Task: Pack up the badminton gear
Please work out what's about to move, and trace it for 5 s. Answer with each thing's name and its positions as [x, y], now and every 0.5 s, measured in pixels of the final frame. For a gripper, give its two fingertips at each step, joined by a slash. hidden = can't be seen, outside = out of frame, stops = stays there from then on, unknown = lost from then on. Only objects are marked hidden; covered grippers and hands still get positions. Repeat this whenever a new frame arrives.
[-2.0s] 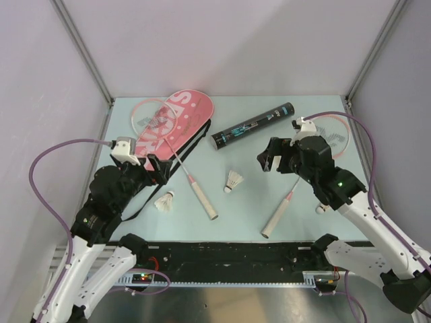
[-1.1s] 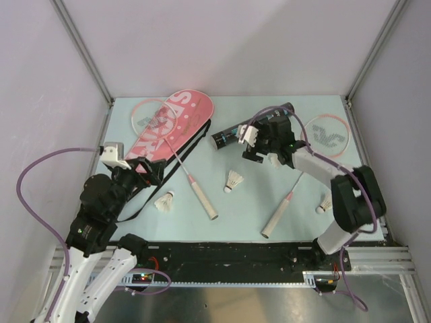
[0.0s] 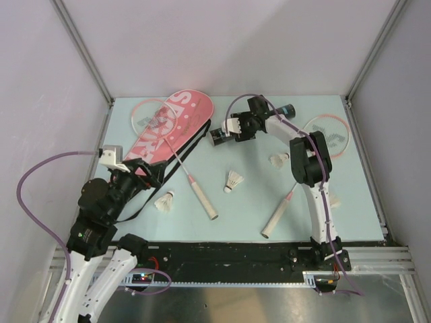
black shuttlecock tube: [252, 124] [245, 112] [242, 115] [226, 165] [220, 164] [219, 169] [200, 170] [190, 177] [193, 181] stops
clear round tube lid: [210, 138] [208, 107] [233, 61] [230, 104] [234, 104] [237, 110] [227, 122] [228, 151] [235, 162] [232, 164] [236, 160]
robot's left gripper: [143, 158]/[165, 160] [142, 158]/[165, 158] [171, 152]/[189, 162] [206, 159]/[218, 172] [216, 163]/[224, 175] [221, 168]/[227, 178] [204, 168]/[213, 179] [183, 173]/[192, 188] [188, 177]/[196, 193] stops
robot's right gripper: [242, 135]/[240, 122] [237, 120]/[241, 104] [233, 107]/[247, 98] [219, 153]/[227, 149] [217, 153]/[222, 147] [217, 160]/[222, 153] [247, 151]/[256, 143] [258, 155]/[262, 150] [237, 173]/[239, 166] [229, 172]/[230, 169] [234, 166]/[234, 166]

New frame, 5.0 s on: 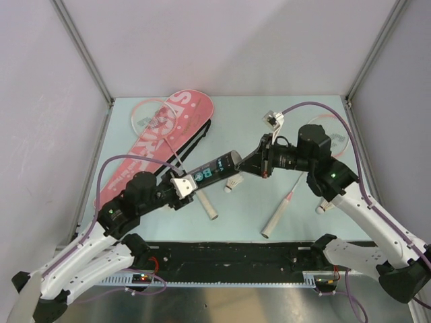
black shuttlecock tube: [194, 179] [194, 174] [175, 163] [160, 158] [156, 164] [161, 166] [166, 168] [174, 173] [184, 183] [187, 188] [185, 190]
clear round tube lid: [236, 160] [254, 156] [258, 169] [261, 182] [261, 192] stops
white shuttlecock: hidden hidden hidden hidden hidden hidden hidden [270, 143] [256, 149] [244, 171] [239, 180]
robot's left gripper: [186, 175]/[194, 191] [182, 172]/[192, 187] [171, 168]/[182, 181] [146, 160]/[163, 167] [147, 161]/[165, 169] [155, 163]/[171, 172] [157, 164]/[173, 173] [166, 170]/[180, 183] [177, 177]/[187, 194] [181, 179]/[189, 196] [183, 180]/[191, 198]
robot's right gripper: [236, 165]/[236, 165] [258, 154]/[258, 154] [263, 150]/[263, 150] [262, 182]/[262, 182] [270, 176]/[280, 177] [277, 162]/[289, 160] [288, 156]/[288, 156] [278, 133]/[278, 133] [260, 146]/[260, 146] [249, 169]/[249, 169] [241, 179]/[242, 178]

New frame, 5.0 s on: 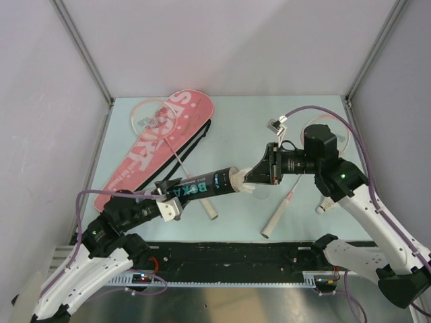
black shuttlecock tube: [185, 190] [186, 190] [187, 190] [184, 184] [182, 181] [181, 182] [182, 182] [182, 182] [182, 184] [184, 181] [186, 182]
white shuttlecock: [239, 180] [234, 181] [230, 180] [225, 166] [222, 162] [221, 163] [223, 164] [224, 165] [224, 167] [224, 161] [225, 161]
white shuttlecock: hidden hidden hidden [233, 181] [233, 181] [232, 181] [229, 182] [228, 182] [230, 184] [240, 155] [249, 145]
robot's left gripper: [183, 180]/[190, 198] [184, 182]/[191, 199] [184, 182]/[191, 200] [177, 175]/[187, 191] [172, 172]/[183, 188] [174, 174]/[185, 190] [176, 174]/[186, 190] stops
robot's right gripper: [243, 179]/[243, 178] [232, 180]/[240, 175] [223, 181]/[230, 177] [236, 167]/[245, 162] [240, 165]/[249, 163] [236, 176]/[244, 176] [233, 175]/[239, 175] [227, 175]/[234, 174] [229, 179]/[229, 179] [240, 152]/[240, 152] [255, 145]/[255, 145]

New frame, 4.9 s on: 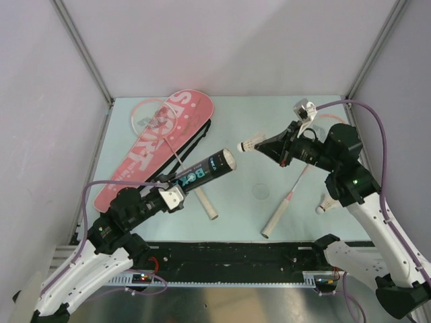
black shuttlecock tube: [186, 182] [186, 184] [187, 186] [185, 188] [182, 181] [152, 157] [125, 141] [123, 143] [124, 145] [130, 147] [154, 165]
white shuttlecock: [251, 143] [236, 157] [227, 169] [226, 171] [221, 161] [177, 125] [136, 99] [132, 101] [133, 103] [141, 107] [184, 136]
white shuttlecock: hidden hidden hidden hidden hidden [164, 201] [164, 201] [164, 201] [165, 201] [170, 199] [209, 161]
robot's left gripper: [178, 175]/[188, 190] [181, 177]/[190, 193] [182, 180]/[191, 196] [182, 180]/[191, 196] [180, 177]/[190, 193] [138, 155]/[156, 164] [111, 151]/[132, 155] [108, 154]/[130, 157] [111, 154]/[132, 157] [114, 155]/[135, 159] [140, 160]/[158, 170]
robot's right gripper: [256, 144]/[256, 144] [241, 157]/[241, 157] [224, 172]/[224, 172] [223, 175]/[227, 168] [238, 164]/[243, 155] [226, 171]/[237, 167] [182, 187]/[195, 180] [166, 204]/[179, 196] [167, 204]/[173, 200] [176, 197]/[176, 197] [210, 150]/[210, 150]

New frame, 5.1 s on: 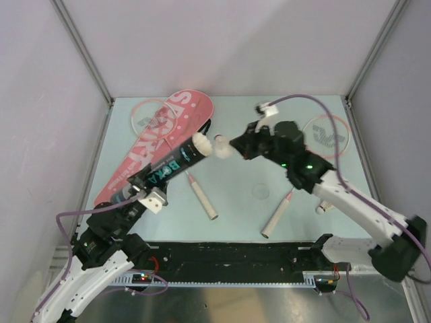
black shuttlecock tube: [162, 172] [177, 182] [182, 189] [184, 190] [182, 190] [182, 189] [183, 190] [184, 188] [184, 184] [182, 174] [171, 169]
white shuttlecock: [199, 146] [226, 175] [233, 188] [234, 192] hidden hidden hidden hidden hidden hidden hidden
white shuttlecock: [223, 147] [265, 164] [258, 187] [243, 194] [235, 190] [236, 188] [235, 188] [233, 185] [229, 177] [217, 156] [188, 125]
robot's left gripper: [153, 164]/[168, 177] [175, 173]/[184, 189] [182, 178]/[188, 194] [185, 180]/[190, 197] [183, 179]/[188, 196] [183, 178]/[189, 195] [185, 179]/[190, 196] [184, 178]/[189, 195] [180, 174]/[188, 190] [175, 168]/[186, 184] [161, 165]/[177, 175]
robot's right gripper: [230, 142]/[230, 142] [275, 159]/[275, 159] [266, 179]/[266, 179] [245, 184]/[245, 184] [236, 179]/[236, 179] [241, 179]/[248, 174] [239, 183]/[248, 176] [219, 185]/[226, 179] [232, 173]/[243, 167] [295, 147]/[309, 155] [328, 176]/[340, 189]

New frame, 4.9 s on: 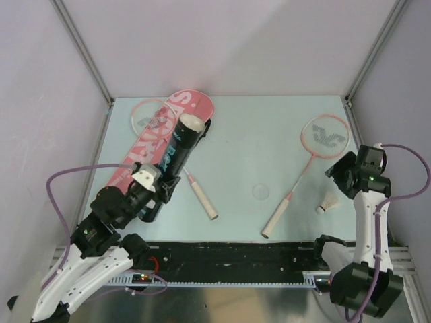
black shuttlecock tube: [172, 168] [166, 173] [171, 175] [173, 176] [177, 177] [188, 181] [196, 185] [198, 187] [196, 189] [194, 190] [194, 186]
white shuttlecock: [191, 125] [179, 127] [186, 131] [189, 132] [198, 137] [218, 153] [234, 165] [238, 170] hidden hidden hidden
white shuttlecock: [327, 203] [327, 203] [327, 203] [326, 202] [316, 186] [293, 142] [271, 141] [252, 160] [239, 173] [235, 176] [234, 168]
robot's left gripper: [165, 164]/[180, 175] [163, 169]/[178, 180] [167, 172]/[181, 183] [169, 172]/[183, 183] [170, 172]/[184, 184] [183, 177]/[194, 192] [191, 182]/[199, 198] [194, 182]/[200, 199] [194, 185]/[200, 203] [193, 185]/[199, 203] [191, 179]/[198, 196]
robot's right gripper: [327, 173]/[339, 186] [325, 171]/[339, 181] [323, 187]/[336, 194] [322, 192]/[326, 195] [323, 183]/[323, 183] [302, 130]/[302, 130] [280, 138]/[280, 138] [258, 160]/[258, 160] [238, 171]/[238, 171] [227, 178]/[227, 178] [239, 172]/[244, 167]

